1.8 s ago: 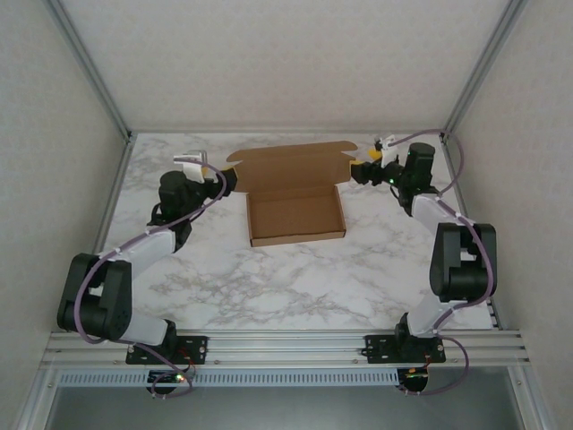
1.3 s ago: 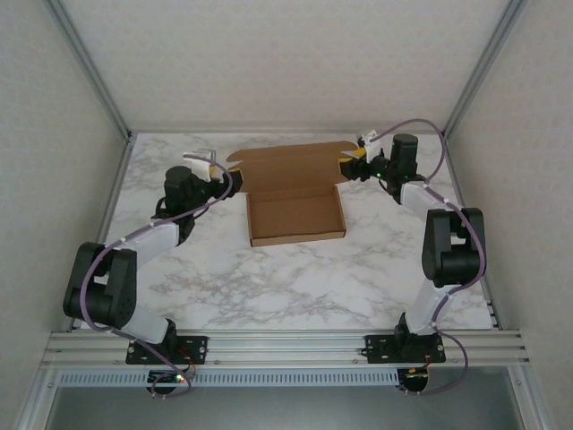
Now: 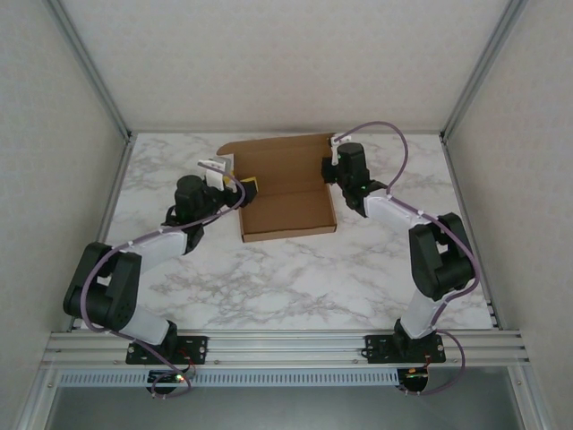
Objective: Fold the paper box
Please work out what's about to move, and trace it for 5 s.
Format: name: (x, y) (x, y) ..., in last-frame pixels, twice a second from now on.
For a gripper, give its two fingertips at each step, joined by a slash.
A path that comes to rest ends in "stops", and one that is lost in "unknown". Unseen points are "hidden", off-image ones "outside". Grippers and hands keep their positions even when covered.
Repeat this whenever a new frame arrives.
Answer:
brown cardboard box: (283, 186) (284, 177) (282, 174) (272, 188) (268, 195) (271, 191) (271, 193) (274, 195) (278, 193) (284, 200) (286, 208)
robot's left gripper: (234, 172)/(254, 179) (224, 171)/(238, 176) (200, 166)/(222, 173) (178, 158)/(201, 160) (166, 157)/(186, 153) (196, 155)/(213, 155) (211, 157)/(228, 160) (211, 164)/(228, 167) (219, 166)/(235, 171) (220, 174)/(236, 179) (221, 186)/(237, 190)
robot's right gripper: (328, 159)/(332, 158) (337, 162)/(337, 162) (328, 169)/(328, 168) (325, 179)/(325, 179) (326, 181)/(326, 181) (326, 181)/(326, 181) (325, 181)/(325, 181) (325, 178)/(325, 178) (326, 168)/(326, 168) (328, 170)/(328, 170) (330, 183)/(331, 183)

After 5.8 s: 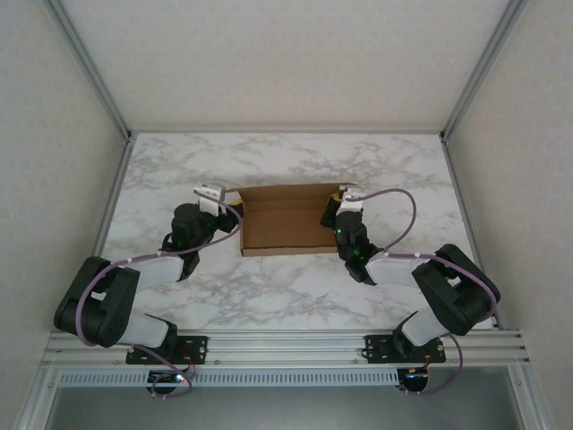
brown cardboard box: (290, 219) (289, 222) (285, 223) (284, 221) (283, 220) (282, 219) (278, 214) stops
robot's left gripper: (224, 195)/(241, 201) (230, 207)/(246, 211) (217, 221)/(235, 221) (201, 218)/(217, 215) (243, 148)/(268, 147) (260, 171)/(282, 171) (258, 192)/(278, 191) (257, 189)/(278, 188) (253, 211)/(272, 210) (254, 216)/(273, 215) (256, 221)/(274, 220)
robot's right gripper: (335, 196)/(335, 196) (335, 202)/(335, 202) (333, 204)/(333, 204) (332, 203)/(332, 203) (331, 202)/(331, 202) (330, 202)/(330, 202) (318, 223)/(334, 222) (340, 222)/(355, 222) (343, 189)/(343, 189) (314, 214)/(314, 214) (314, 216)/(314, 216)

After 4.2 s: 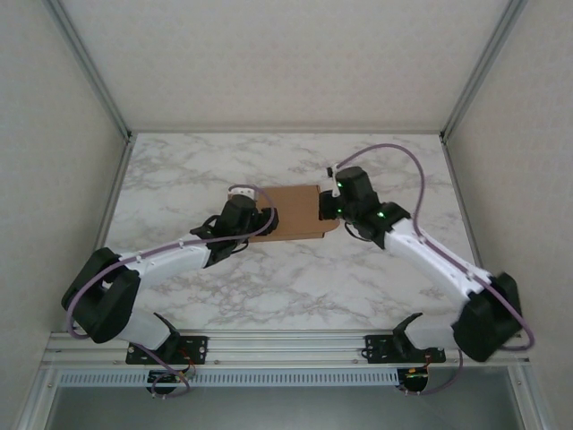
robot's left gripper: (252, 212)/(272, 211) (254, 219)/(273, 217) (256, 222)/(275, 220) (229, 201)/(248, 196) (221, 217)/(240, 210) (225, 220)/(240, 214) (224, 218)/(241, 213) (232, 212)/(240, 209) (234, 209)/(238, 207) stops
robot's right gripper: (323, 198)/(323, 198) (312, 215)/(312, 215) (314, 215)/(314, 215) (319, 218)/(319, 218) (320, 219)/(320, 219) (323, 210)/(324, 210) (321, 193)/(339, 198) (320, 197)/(333, 206) (322, 197)/(337, 210) (321, 195)/(336, 209) (306, 198)/(317, 211)

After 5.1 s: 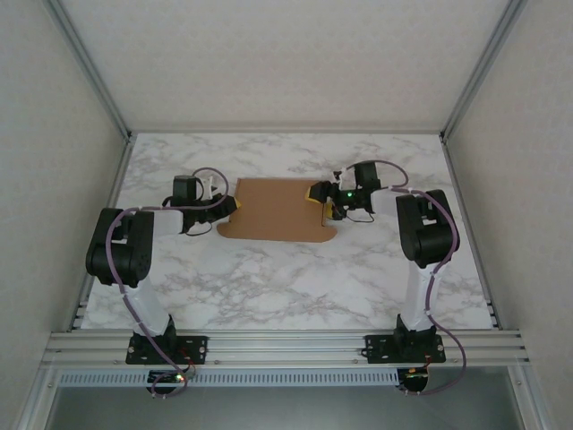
robot's left gripper: (234, 207)/(237, 206) (227, 209)/(234, 205) (235, 198)/(249, 200) (248, 210)/(264, 221) (251, 214)/(268, 225) (252, 213)/(270, 222) (250, 210)/(268, 220) (259, 210)/(272, 230) (262, 206)/(275, 225) (269, 218)/(276, 240) (269, 211)/(279, 238)

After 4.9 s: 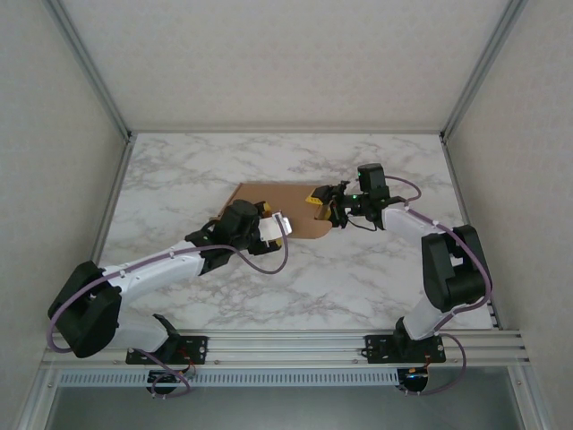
brown cardboard box: (274, 211) (272, 206) (269, 207) (266, 209) (277, 225) (284, 244) (288, 255) (290, 252) (290, 249) stops
robot's left gripper: (269, 210)/(278, 236) (267, 201)/(279, 223) (268, 199)/(276, 212) (263, 198)/(269, 214) (271, 214)/(274, 231) (279, 241)/(279, 259) (287, 240)/(287, 264) (291, 226)/(292, 259) (291, 213)/(294, 249) (257, 162)/(282, 197) (195, 162)/(232, 168)
robot's right gripper: (307, 201)/(312, 215) (306, 198)/(310, 212) (307, 193)/(310, 208) (318, 192)/(326, 215) (349, 198)/(365, 215) (315, 208)/(324, 216) (286, 229)/(289, 231) (291, 220)/(299, 226) (289, 215)/(299, 221) (311, 177)/(326, 181) (339, 207)/(358, 201)

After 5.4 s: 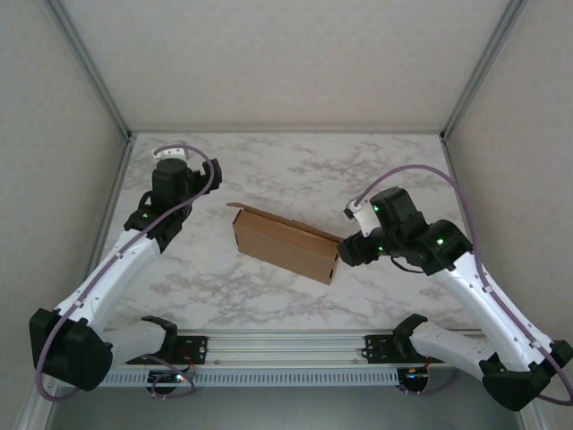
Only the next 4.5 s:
brown cardboard box: (288, 245) (288, 244) (288, 242) (285, 236) (281, 232) stops
robot's left gripper: (175, 170)/(209, 162) (198, 174)/(224, 165) (217, 181)/(236, 173) (217, 195)/(232, 187) (219, 207)/(233, 199) (224, 209)/(237, 201) (216, 202)/(235, 195) (200, 195)/(224, 200) (219, 208)/(231, 210) (227, 209)/(230, 210)
robot's right gripper: (342, 247)/(361, 235) (346, 243)/(356, 238) (348, 242)/(351, 240) (344, 233)/(344, 233) (334, 222)/(334, 222) (333, 217)/(333, 217) stops

